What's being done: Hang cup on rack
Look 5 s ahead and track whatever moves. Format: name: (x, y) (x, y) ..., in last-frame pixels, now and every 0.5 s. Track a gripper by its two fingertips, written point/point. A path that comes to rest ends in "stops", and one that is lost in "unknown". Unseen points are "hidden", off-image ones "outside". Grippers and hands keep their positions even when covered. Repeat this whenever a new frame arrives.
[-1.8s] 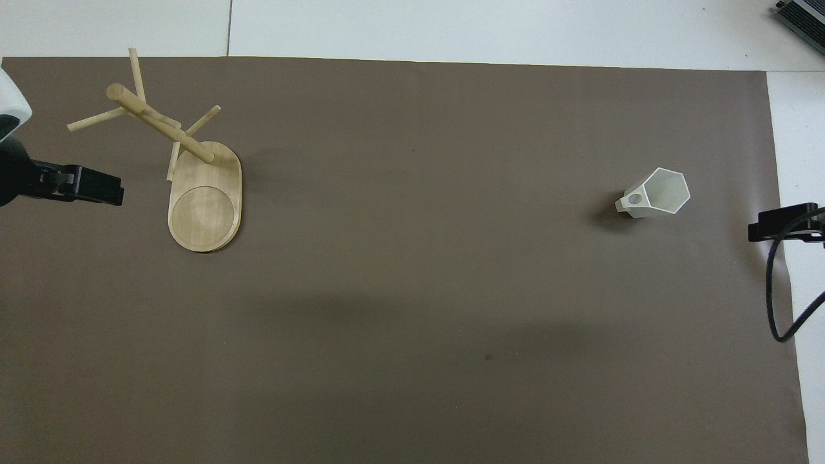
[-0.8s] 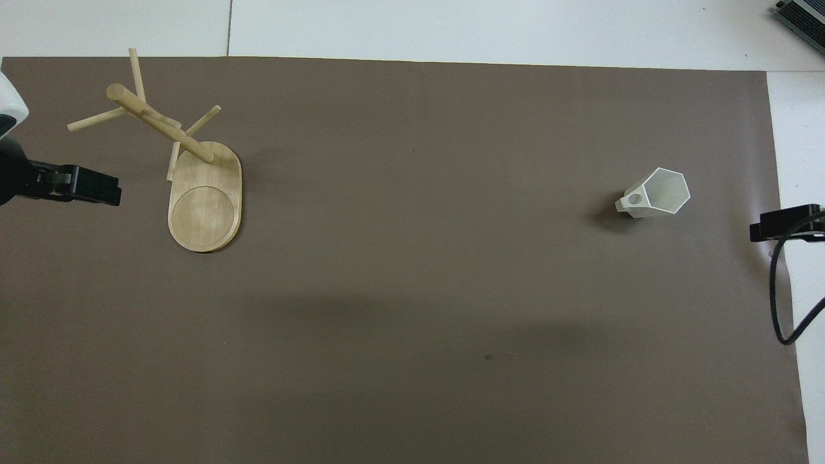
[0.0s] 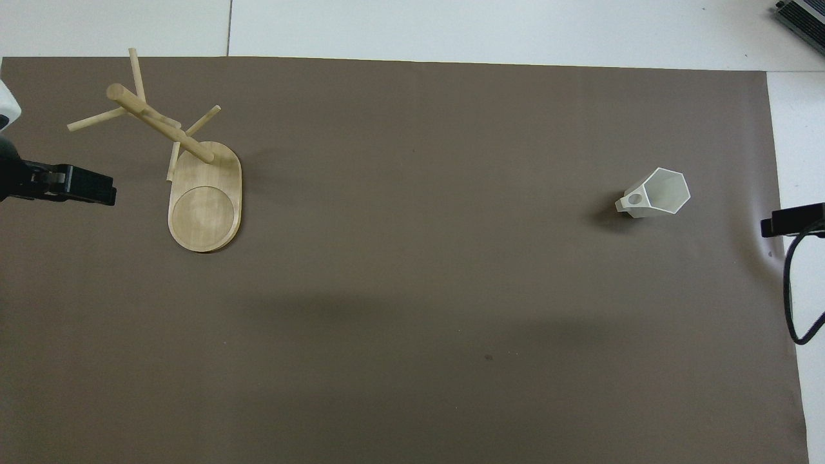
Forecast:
white hexagonal cup: (655, 193) (655, 193) (655, 193) (655, 193) (655, 193) (655, 193) (655, 193) (654, 190) (656, 188) (663, 186) (674, 186)
robot's right gripper: outside/(767, 229) (808, 208)/(744, 211) (760, 188)/(705, 195) (731, 178)/(680, 185) (712, 179)/(665, 186) (705, 180)/(658, 187) (686, 182)/(663, 185) (674, 181)/(671, 181) (673, 184)/(671, 184) (688, 173)/(686, 173) (709, 175)/(706, 176)

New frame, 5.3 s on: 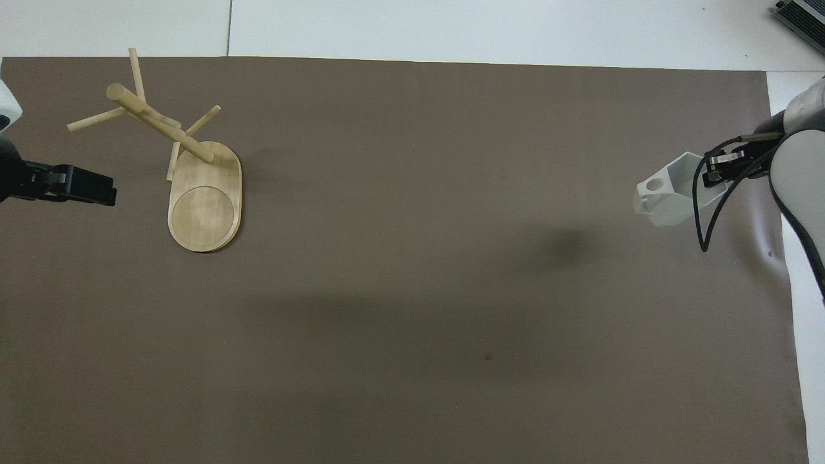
white hexagonal cup: (678, 189) (586, 183) (489, 201) (384, 239) (298, 220) (264, 181) (246, 181) (237, 185) (239, 186) (238, 193) (230, 200)
robot's left gripper: (107, 196)/(30, 191) (107, 196)/(30, 191) (106, 195)/(29, 191) (95, 197)/(18, 193) (143, 198)/(80, 184) (155, 234)/(115, 188) (146, 242)/(126, 180) (177, 244)/(168, 181) (199, 243)/(191, 179) (205, 242)/(199, 177) (214, 237)/(207, 172)
robot's right gripper: (708, 180)/(706, 180) (618, 174)/(616, 174) (515, 195)/(513, 194) (412, 227)/(409, 227) (343, 222)/(340, 221) (302, 187)/(299, 186) (287, 196)/(285, 194) (280, 195)/(278, 194) (281, 196)/(278, 194) (282, 198)/(279, 197) (265, 206)/(262, 205)

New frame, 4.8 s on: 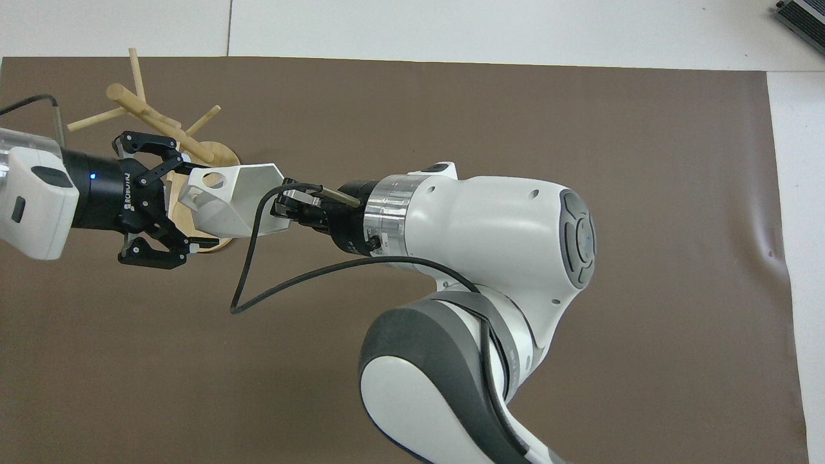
white hexagonal cup: (236, 200) (223, 201) (227, 195) (220, 199) (214, 204) (208, 206) (204, 206) (195, 206) (193, 206) (195, 188) (213, 176)
robot's left gripper: (213, 239)/(205, 174) (221, 243)/(214, 178) (228, 245)/(219, 181) (224, 247)/(218, 182) (217, 247)/(212, 187) (211, 247)/(208, 198) (209, 248)/(206, 198) (198, 248)/(196, 199) (197, 249)/(194, 199) (195, 233)/(186, 186) (224, 213)/(203, 176)
robot's right gripper: (279, 208)/(276, 207) (264, 208)/(262, 207) (268, 203)/(266, 202) (264, 206)/(261, 205) (258, 211)/(255, 210) (253, 214)/(251, 213) (251, 215)/(249, 214) (270, 214)/(245, 201) (299, 214)/(246, 185) (376, 172)/(328, 160) (455, 199)/(410, 213)

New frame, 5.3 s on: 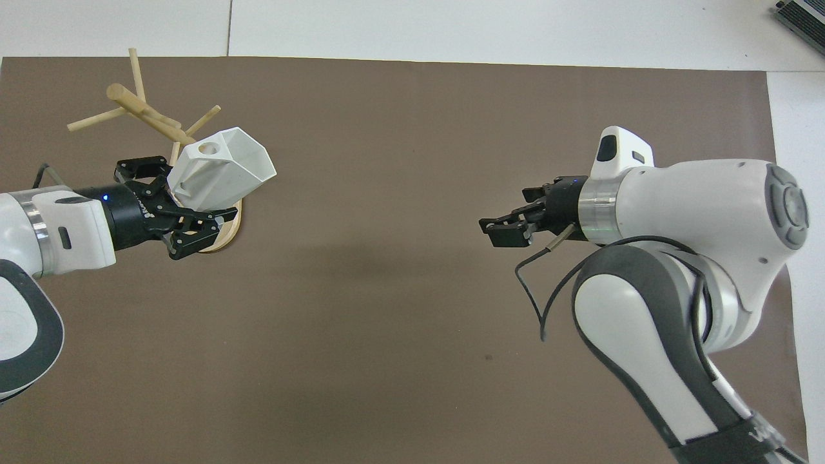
white hexagonal cup: (223, 169) (219, 154) (228, 149) (228, 146) (223, 142) (214, 135) (193, 128) (193, 130) (192, 133) (183, 131) (185, 131)
robot's left gripper: (231, 208)/(204, 175) (241, 192)/(207, 164) (238, 181)/(201, 160) (249, 177)/(212, 161) (246, 175)/(209, 162) (238, 165)/(202, 155) (220, 156)/(184, 149) (220, 157)/(185, 151) (219, 158)/(183, 153) (210, 157)/(175, 152) (210, 158)/(165, 152)
robot's right gripper: (524, 196)/(484, 225) (644, 195)/(603, 227) (715, 223)/(661, 234) (766, 221)/(704, 220) (775, 224)/(714, 223) (783, 229)/(722, 224) (783, 230)/(721, 223) (790, 224)/(728, 217) (823, 209)/(756, 201) outside/(771, 195) outside/(770, 195)

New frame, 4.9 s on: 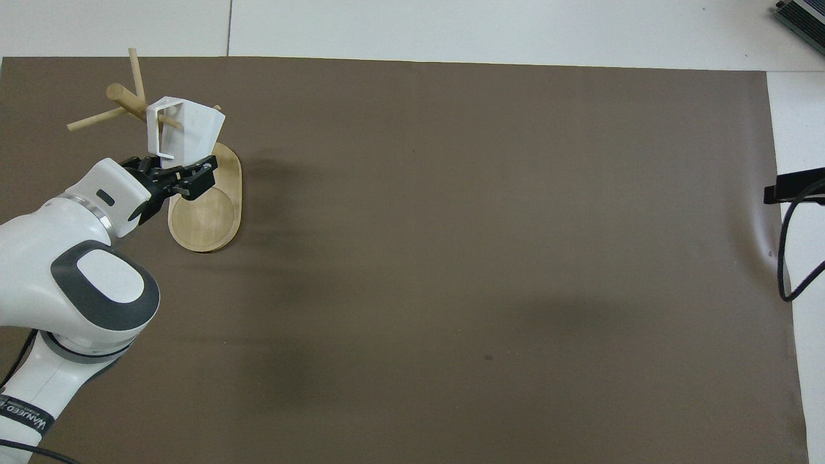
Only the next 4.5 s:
robot's left gripper: (209, 157)/(171, 152) (208, 153)/(159, 147) (186, 149)/(137, 142) (167, 150)/(117, 133) (130, 167)/(68, 160) (146, 225)/(75, 223) (115, 235)/(35, 234) (114, 233)/(33, 231) (86, 230)/(5, 232) (66, 229)/outside

